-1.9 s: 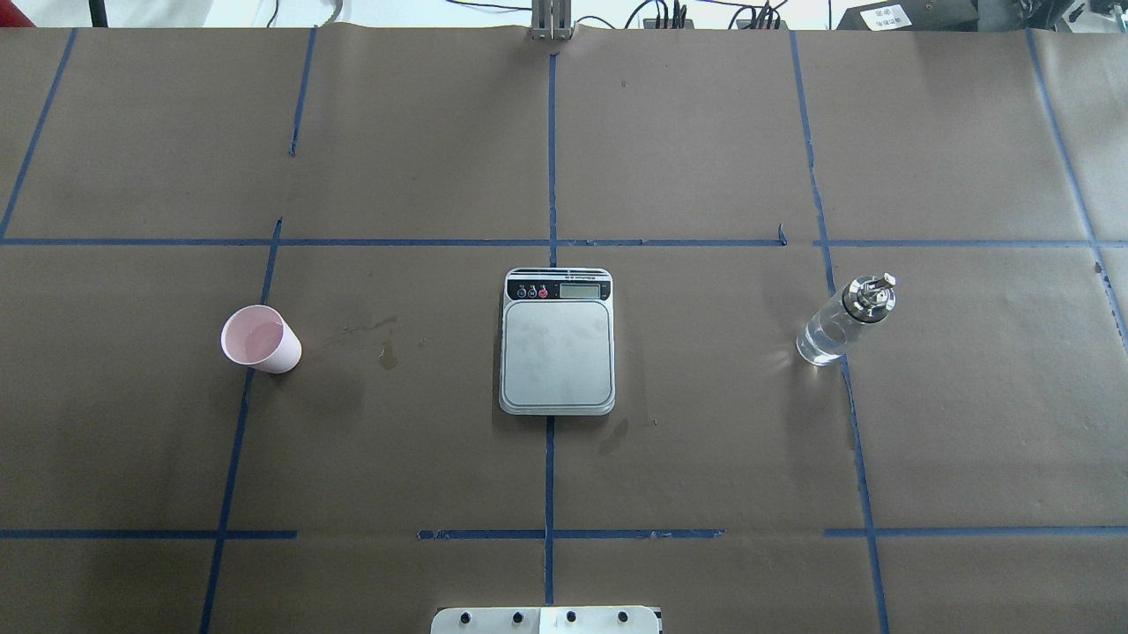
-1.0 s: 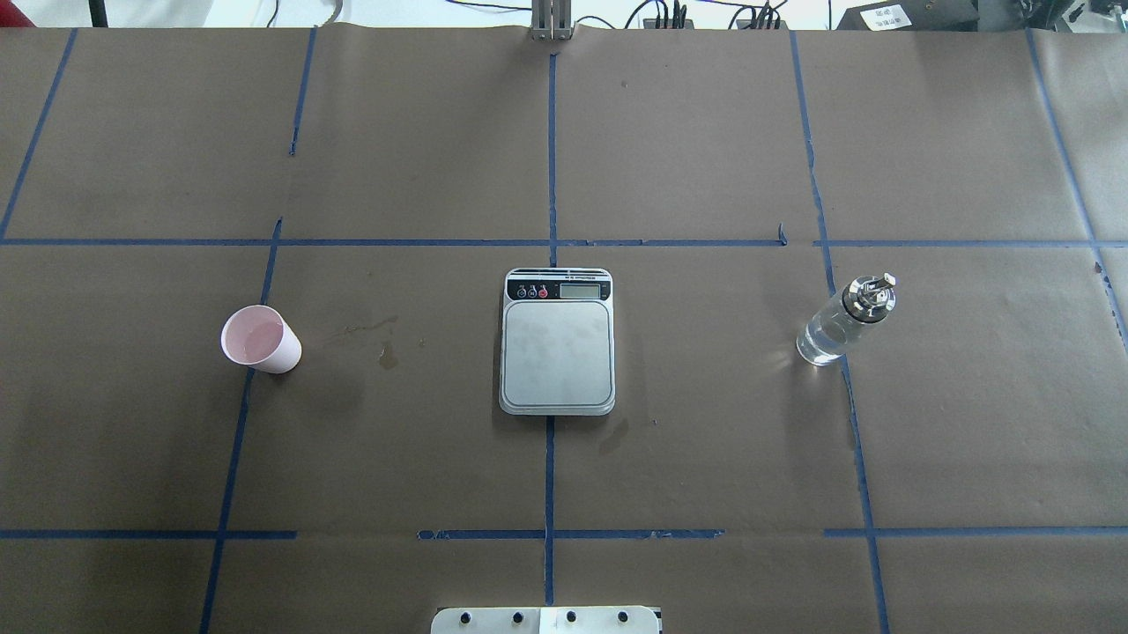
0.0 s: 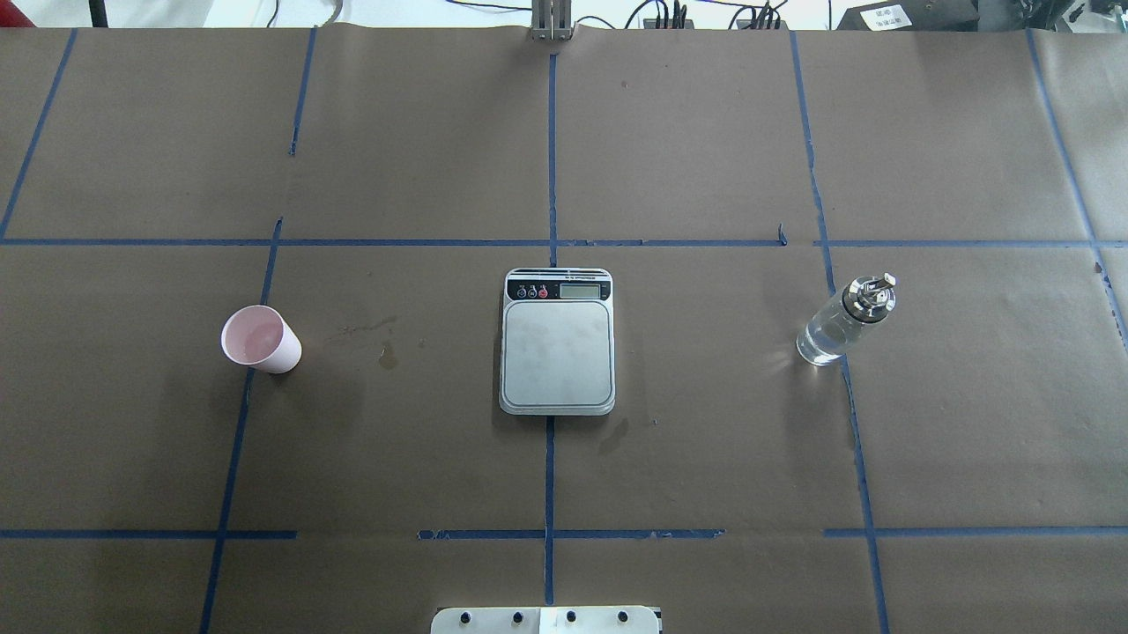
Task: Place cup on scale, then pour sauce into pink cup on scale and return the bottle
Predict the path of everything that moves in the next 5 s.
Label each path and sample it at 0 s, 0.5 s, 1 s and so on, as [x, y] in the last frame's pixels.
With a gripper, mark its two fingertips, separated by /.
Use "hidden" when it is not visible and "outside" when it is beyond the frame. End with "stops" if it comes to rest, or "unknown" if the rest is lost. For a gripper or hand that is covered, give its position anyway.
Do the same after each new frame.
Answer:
pink cup: [261, 340] [261, 340] [261, 340] [261, 340] [260, 341] [293, 328] [389, 286] [533, 290] [569, 326] [566, 336] [561, 335]
robot's left gripper: outside/[46, 242] [126, 284]/[180, 290] [164, 310]/[222, 312] [184, 327]/[242, 330] [207, 343]/[247, 347] [243, 340]/[246, 340] [359, 293]/[362, 292] [514, 298]/[516, 297] [545, 337]/[547, 336] [537, 341]/[539, 340] [533, 339]/[535, 338]

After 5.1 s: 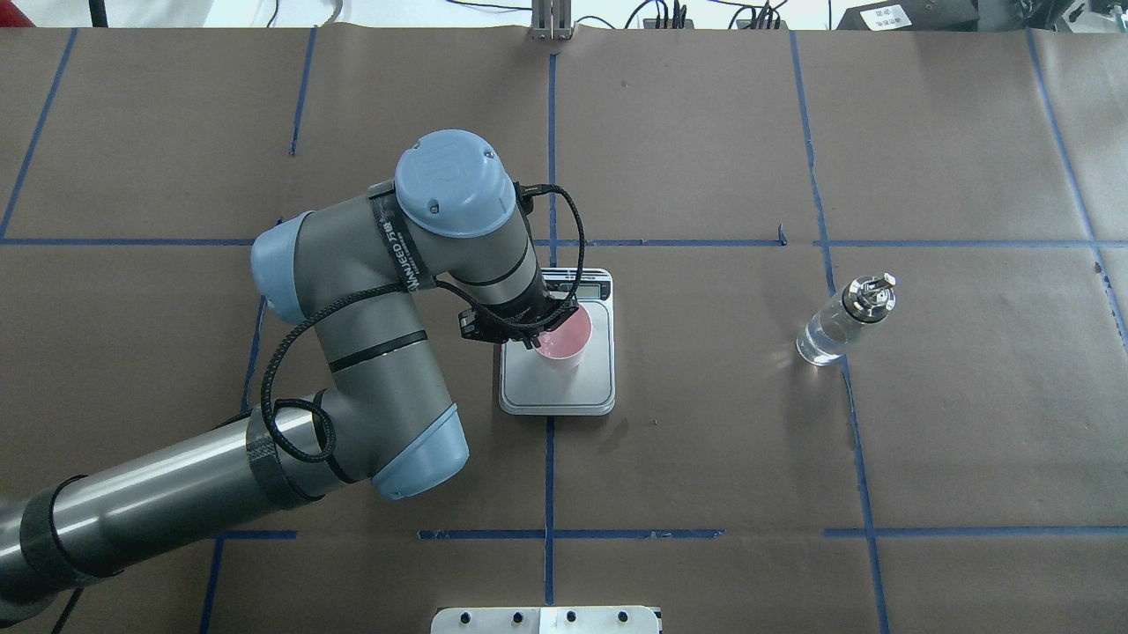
robot's left gripper: [532, 339]/[534, 339] [530, 340]/[534, 339] [524, 334]/[558, 326] [483, 272]/[525, 260] [434, 230]/[475, 215] [402, 202]/[442, 189] [255, 136]/[299, 136] [85, 132]/[131, 151] [27, 136]/[92, 168] stops
robot's right gripper: outside outside outside [1071, 213]/[1126, 210] [927, 245]/[987, 248] [851, 329]/[917, 329] [809, 391]/[880, 387] [815, 368]/[888, 363] [826, 352]/[897, 351] [817, 347]/[886, 347] [813, 346]/[881, 345]

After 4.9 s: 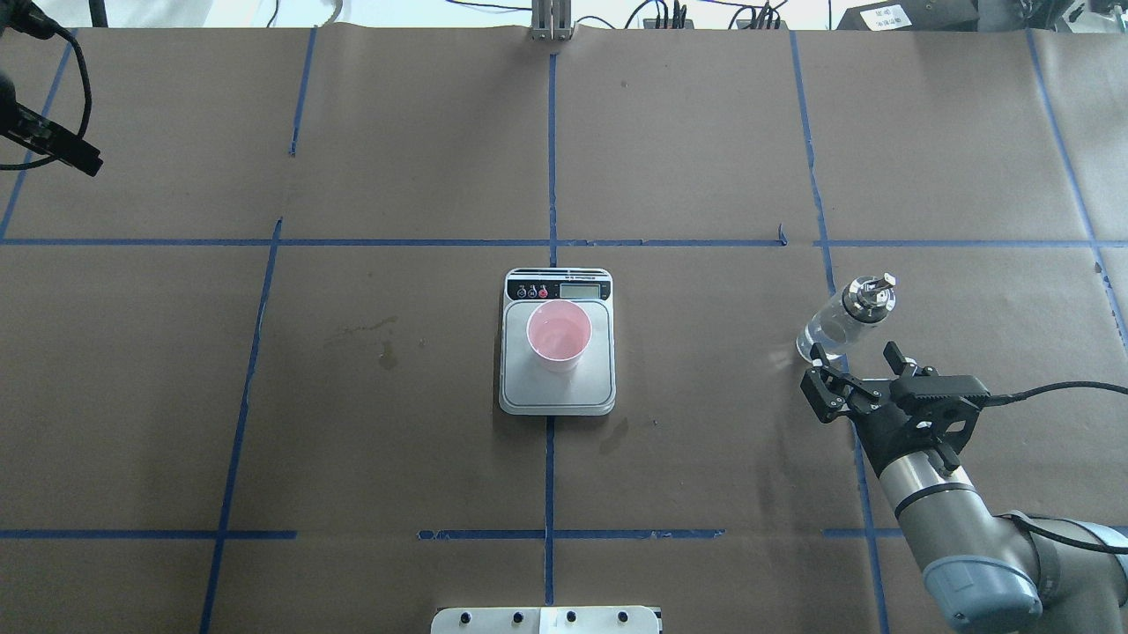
clear glass bottle with metal spout: [844, 321] [844, 321] [844, 321] [844, 321] [844, 321] [844, 321] [836, 317] [821, 306] [785, 292] [730, 282] [692, 276]
robot's right gripper: [814, 346]/[883, 345] [805, 347]/[872, 346] [808, 344]/[876, 342] [807, 336]/[875, 333] [808, 329]/[876, 328] [792, 320]/[858, 319] [790, 314]/[845, 310] [782, 305]/[828, 300] [736, 290]/[784, 282] [693, 282]/[742, 273] [666, 280]/[715, 267]

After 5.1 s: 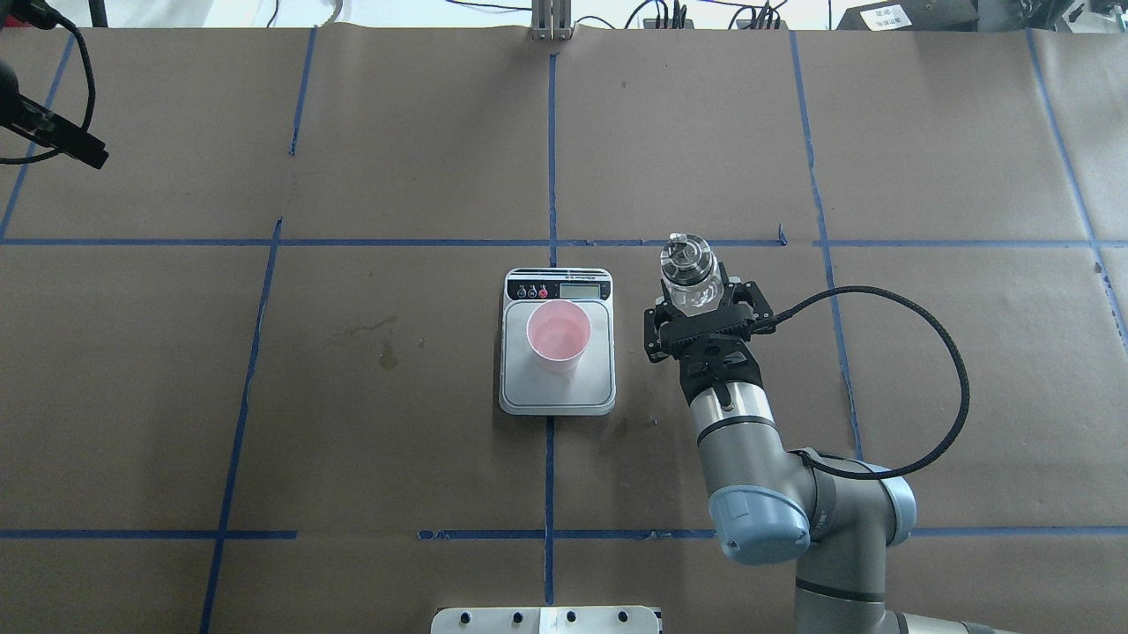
robot's right gripper: [667, 280]/[716, 267] [684, 278]/[725, 253] [689, 270]/[718, 242] [690, 275]/[713, 246] [691, 278]/[704, 248] [696, 270]/[699, 241] [702, 262]/[696, 234] [704, 256]/[694, 227] [705, 256]/[695, 227] [708, 259]/[706, 230] [708, 279]/[726, 251]

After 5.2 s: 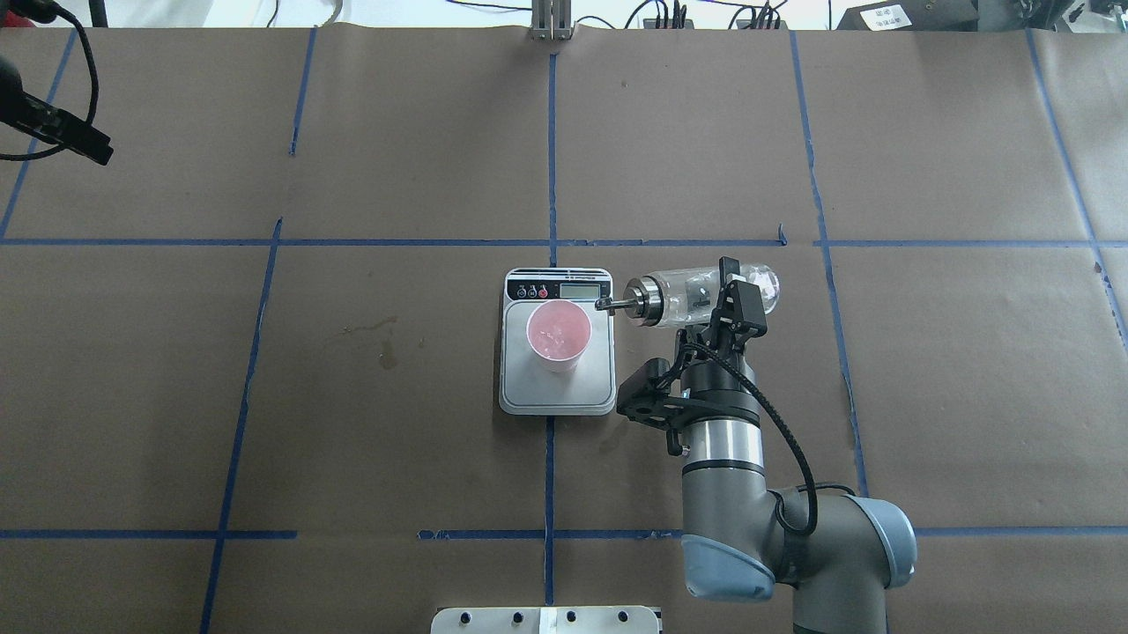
clear glass bottle with metal spout: [698, 296] [711, 294] [724, 292] [748, 294] [805, 306] [844, 314] [847, 316] [846, 318] [844, 322] stops
robot's right gripper: [697, 287]/[724, 260] [663, 296]/[708, 276] [672, 293]/[724, 279] [711, 294]/[766, 291] [780, 305]/[830, 306] [804, 306]/[852, 308] [807, 309]/[855, 311] [807, 310]/[854, 312] [808, 313]/[855, 315] [801, 320]/[865, 322] [798, 317]/[864, 318]

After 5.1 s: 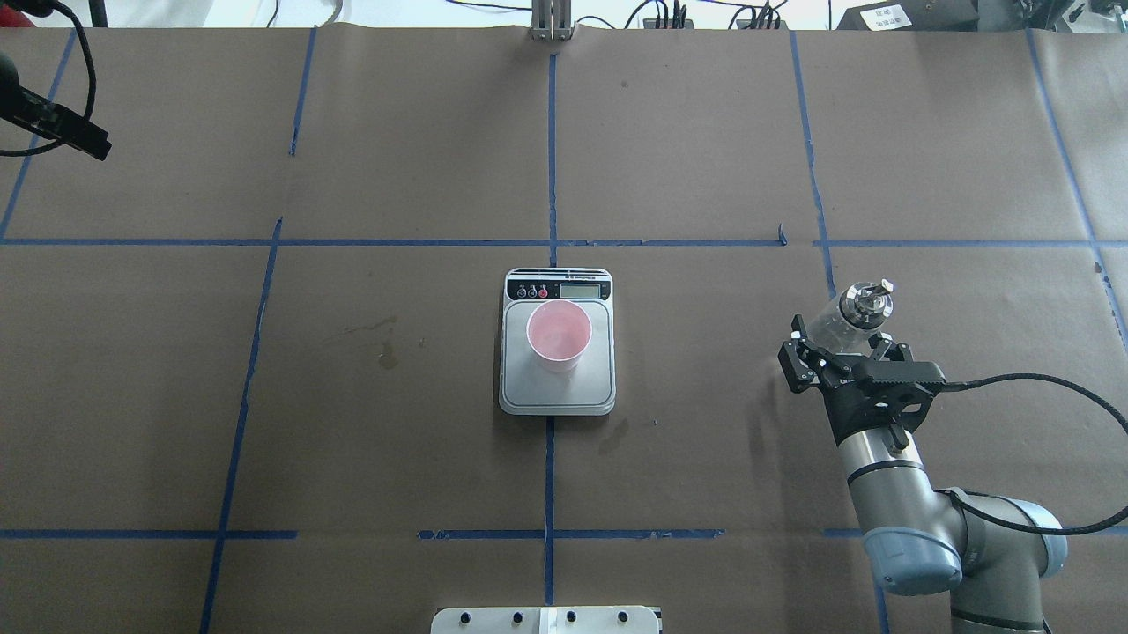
robot's left gripper: [27, 118]/[101, 150] [24, 116]/[99, 148] [20, 113]/[95, 145] [20, 112]/[96, 145] [20, 114]/[96, 146] [19, 118]/[94, 150] [6, 130]/[78, 161] outside outside outside outside
robot's right gripper: [797, 318]/[863, 319] [792, 331]/[859, 330] [804, 363]/[873, 359] [874, 392]/[940, 384] [927, 379]/[992, 373] [930, 320]/[997, 314] [945, 232]/[1012, 224] [1010, 194]/[1077, 186] outside outside outside

